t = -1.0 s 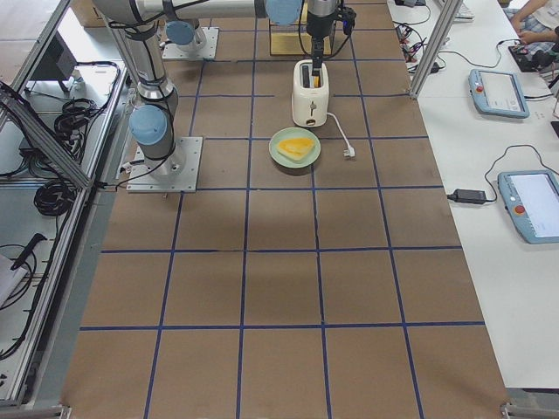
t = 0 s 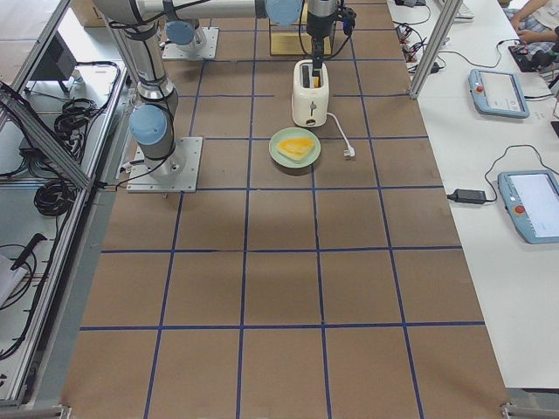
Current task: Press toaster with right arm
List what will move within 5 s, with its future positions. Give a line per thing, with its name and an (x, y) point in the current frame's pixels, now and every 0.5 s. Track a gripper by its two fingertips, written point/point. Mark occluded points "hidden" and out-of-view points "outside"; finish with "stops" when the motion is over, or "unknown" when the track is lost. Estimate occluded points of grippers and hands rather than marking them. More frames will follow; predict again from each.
right gripper: (316, 73)/(317, 72) (316, 73)/(317, 72) (315, 79)/(316, 78) (314, 88)/(316, 87) (312, 97)/(315, 97) (310, 102)/(312, 102) (309, 104)/(312, 104) (311, 106)/(314, 106) (313, 108)/(315, 108) (313, 111)/(315, 111) (313, 114)/(315, 114)

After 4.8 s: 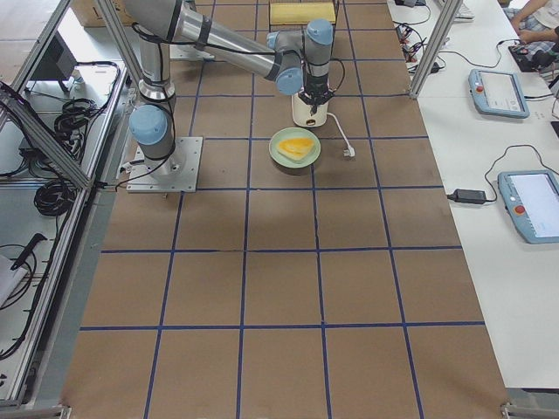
right gripper: (313, 113)/(315, 113) (313, 115)/(315, 115) (313, 116)/(315, 116) (314, 110)/(317, 110) (317, 100)/(319, 99) (319, 89)/(322, 88) (320, 83)/(322, 82) (320, 79)/(321, 78) (316, 76)/(318, 75) (312, 73)/(314, 71) (308, 70)/(310, 68)

